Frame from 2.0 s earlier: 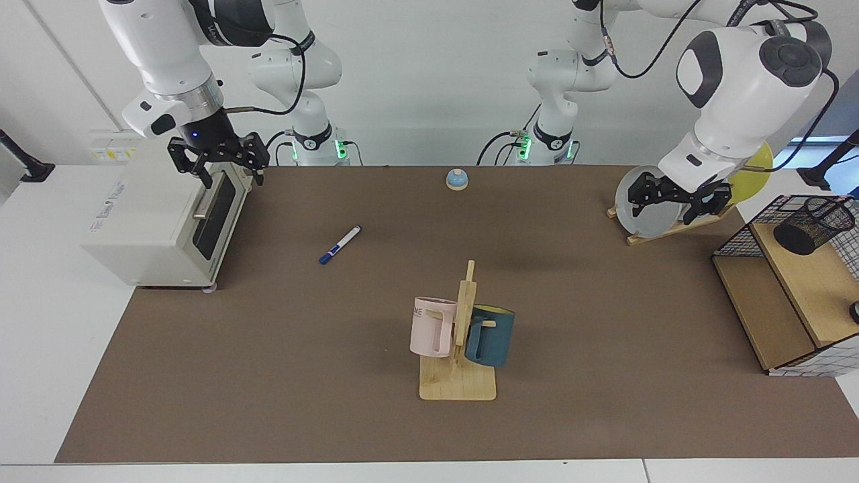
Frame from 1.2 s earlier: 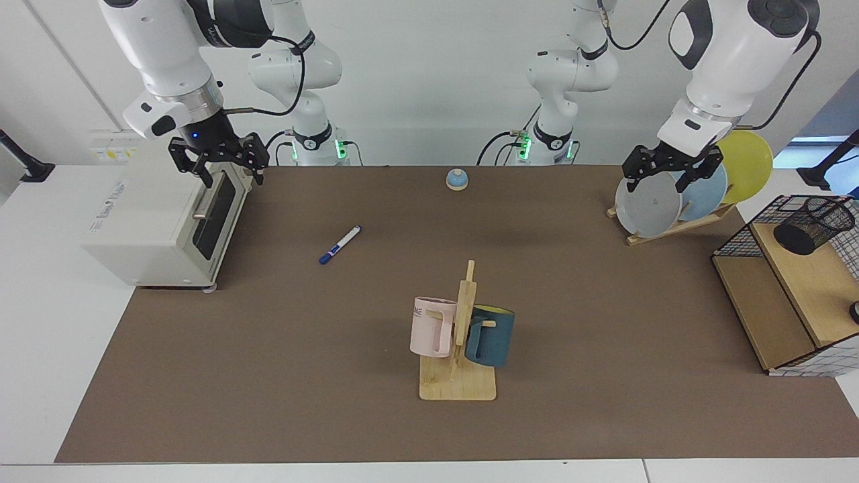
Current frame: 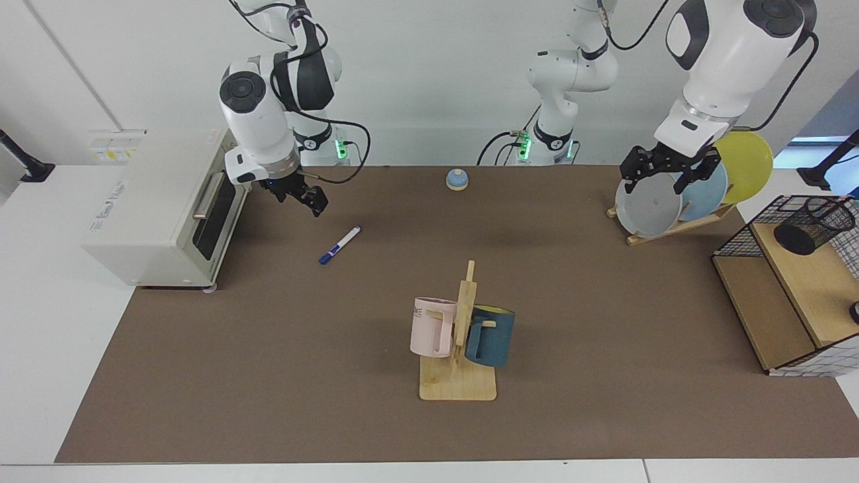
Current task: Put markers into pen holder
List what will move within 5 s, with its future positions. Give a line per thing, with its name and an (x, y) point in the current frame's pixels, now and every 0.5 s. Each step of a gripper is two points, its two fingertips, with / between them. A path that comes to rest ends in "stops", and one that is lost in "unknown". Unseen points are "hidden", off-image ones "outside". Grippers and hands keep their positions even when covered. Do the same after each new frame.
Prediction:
white marker with blue cap: (340, 246) (340, 246) (340, 246) (340, 246) (340, 246) (341, 246) (350, 240) (419, 220) (481, 204) (507, 199) (510, 199)
robot's left gripper: (628, 192)/(674, 192) (627, 192)/(673, 192) (625, 192)/(671, 193) (625, 192)/(671, 193) (625, 191)/(671, 194) (624, 191)/(671, 193) (612, 188)/(657, 192) (594, 179)/(636, 198) (564, 171)/(595, 202) (550, 174)/(562, 208) (529, 177)/(529, 209)
robot's right gripper: (300, 213)/(328, 229) (309, 235)/(333, 251) (314, 243)/(337, 260) (317, 245)/(337, 260) (327, 250)/(338, 257) (333, 250)/(338, 253) (370, 239)/(374, 243) (420, 223)/(422, 228) (466, 213)/(466, 218) (492, 206)/(492, 211) (493, 206)/(493, 211)

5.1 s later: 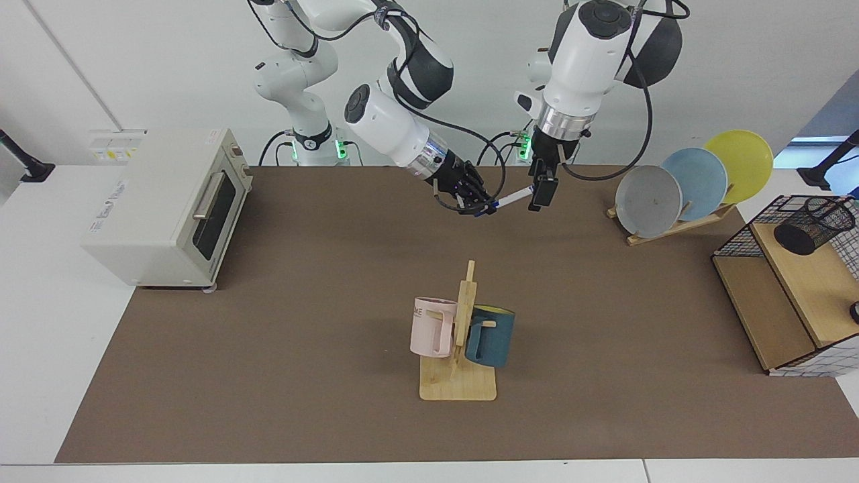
white marker with blue cap: (510, 199) (510, 200) (510, 200) (532, 206) (598, 218) (672, 224) (741, 213) (822, 199) (851, 196) (852, 199) (840, 207)
robot's left gripper: (526, 177)/(525, 209) (518, 189)/(517, 205) (518, 197)/(517, 203) (536, 199)/(536, 205) (609, 208)/(612, 215) (707, 205)/(712, 212) (789, 188)/(796, 194) (846, 172)/(853, 178) outside outside outside
robot's right gripper: (493, 206)/(493, 212) (492, 207)/(493, 212) (493, 205)/(494, 213) (459, 196)/(472, 221) (368, 205)/(398, 218) (294, 211)/(335, 212) (236, 199)/(283, 195) (234, 182)/(280, 178) (229, 169)/(276, 167) stops

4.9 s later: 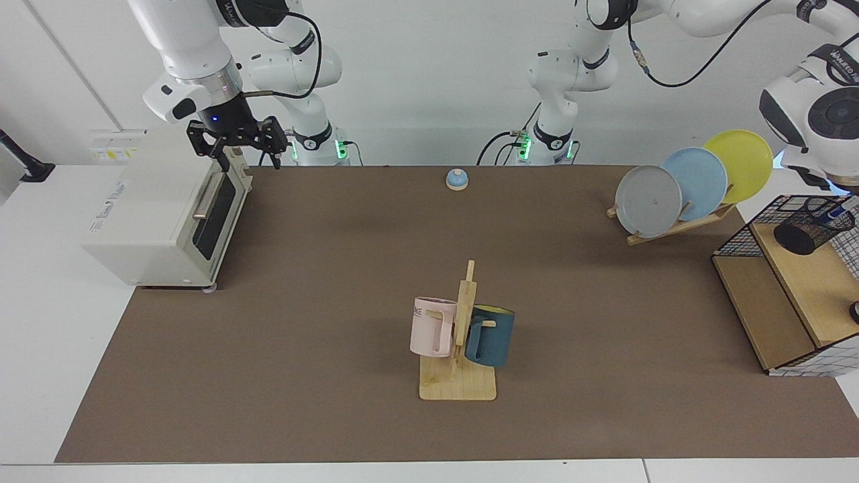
white marker with blue cap: (844, 205) (826, 213) (820, 216) (820, 216) (825, 216) (828, 215) (824, 214) stops
robot's left gripper: outside (850, 201)/(855, 208) (833, 181)/(847, 201) (817, 169)/(846, 208) (712, 217)/(740, 254) (645, 230)/(685, 255) (627, 233)/(673, 247) (643, 223)/(687, 229) (630, 194)/(675, 195) (641, 183)/(690, 185) (636, 191)/(682, 192)

